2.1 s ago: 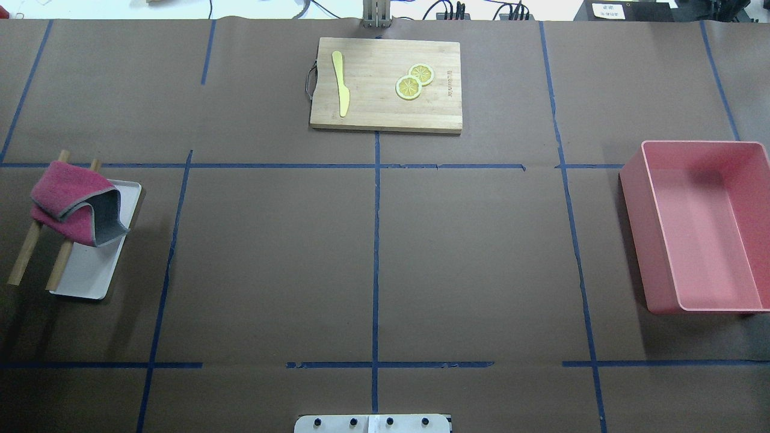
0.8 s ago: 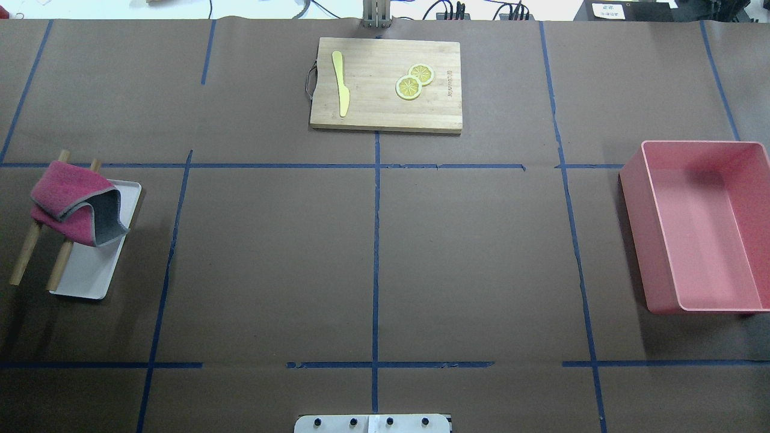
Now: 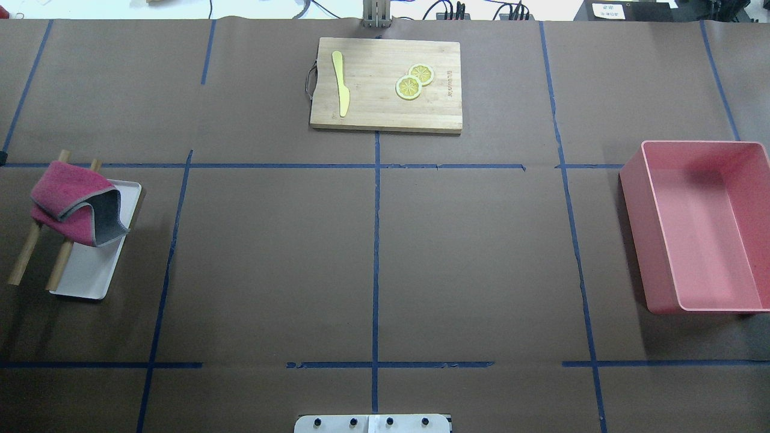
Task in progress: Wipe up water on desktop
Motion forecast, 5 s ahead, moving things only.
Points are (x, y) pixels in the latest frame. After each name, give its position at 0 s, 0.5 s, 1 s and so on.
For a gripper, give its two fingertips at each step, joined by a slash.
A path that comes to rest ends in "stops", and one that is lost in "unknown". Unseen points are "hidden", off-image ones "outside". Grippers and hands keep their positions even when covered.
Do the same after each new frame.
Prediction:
pink and grey cloth: (78, 206) (78, 206) (78, 206) (78, 206) (77, 204) (73, 201) (53, 192) (39, 166) (39, 134) (61, 111) (107, 119)
robot's left gripper: outside/(4, 160) (12, 187)/(48, 180) (20, 190)/(52, 184) (26, 191)/(52, 186) (38, 191)/(45, 190) (39, 191)/(41, 191) (10, 173)/(11, 173) outside outside (21, 90)/(23, 90) (66, 88)/(69, 88)

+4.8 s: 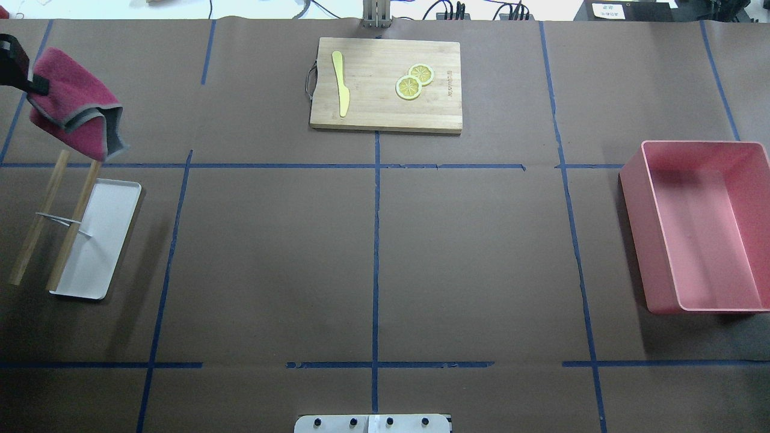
pink and grey cloth: (76, 105) (140, 133) (209, 154) (270, 150) (298, 157) (338, 173) (368, 188) (377, 195) (378, 198) (378, 202) (378, 205)
robot's left gripper: (41, 87)/(44, 87) (98, 102)/(102, 102) (186, 143)/(189, 142) (249, 134)/(252, 133) (281, 139)/(284, 137) (321, 156)/(324, 155) (360, 169)/(363, 168) (367, 178)/(370, 177) stops
robot's right gripper: outside (752, 113)/outside (652, 108)/(692, 101) (523, 123)/(563, 113) (418, 184)/(459, 161) (377, 218)/(419, 186) (371, 226)/(413, 192) (368, 230)/(408, 198) (369, 228)/(400, 203) (379, 217)/(386, 211) (383, 214)/(384, 213)

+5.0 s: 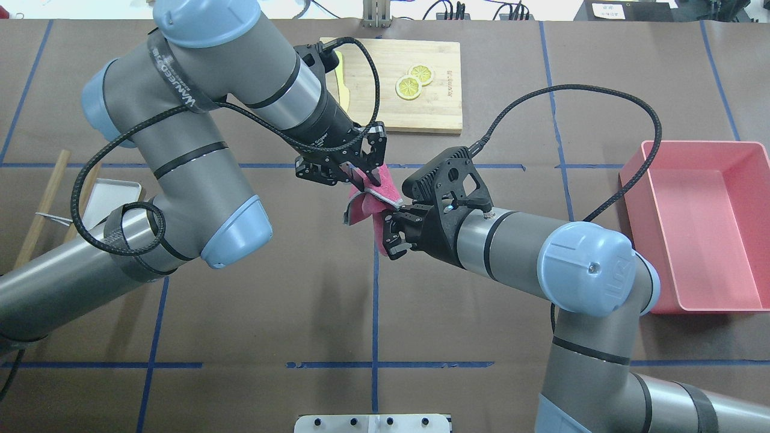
pink and grey cloth: (378, 206) (399, 221) (420, 237) (441, 253) (447, 275) (450, 288) (465, 268) (508, 212) (531, 190) (512, 221) (489, 264)
robot's left gripper: (365, 185)/(374, 181) (330, 170)/(381, 147) (278, 112)/(329, 84) (182, 90)/(240, 76) (68, 106)/(132, 114) (2, 117)/(68, 131) outside/(61, 134) outside/(56, 131) outside/(49, 130) outside/(44, 132) outside/(30, 128)
robot's right gripper: (383, 214)/(384, 213) (390, 213)/(392, 212) (420, 234)/(421, 233) (451, 253)/(453, 253) (461, 262)/(462, 262) (463, 285)/(465, 285) (488, 250)/(489, 250) (533, 193)/(534, 193) (563, 171)/(564, 171) (517, 221)/(518, 221) (472, 290)/(473, 291)

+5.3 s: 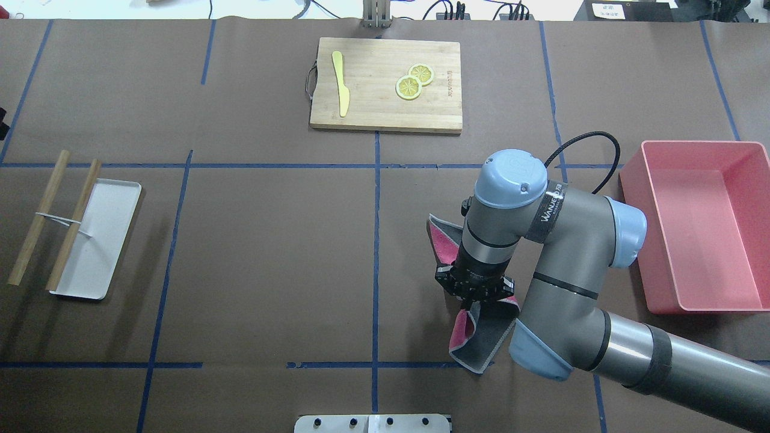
pink and grey cloth: (475, 292) (501, 252) (526, 212) (510, 237) (481, 282) (453, 279) (426, 263) (506, 244) (604, 225) (702, 205) (732, 202)
robot's right gripper: (465, 304)/(467, 304) (500, 247)/(502, 247) (538, 211)/(539, 211) (515, 231)/(516, 231) (464, 296)/(466, 297) (433, 313)/(434, 314) (441, 256)/(443, 256) (510, 211)/(512, 211) (637, 175)/(639, 175) (756, 176)/(758, 176) outside

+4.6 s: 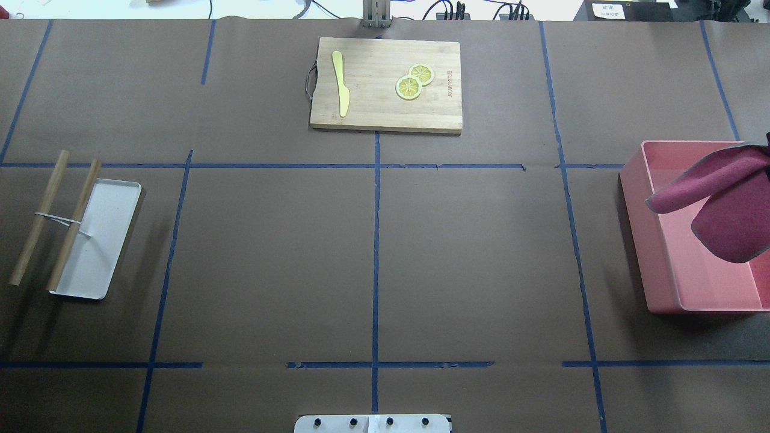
pink and grey cloth: (724, 201) (735, 202) (717, 215) (689, 232) stops

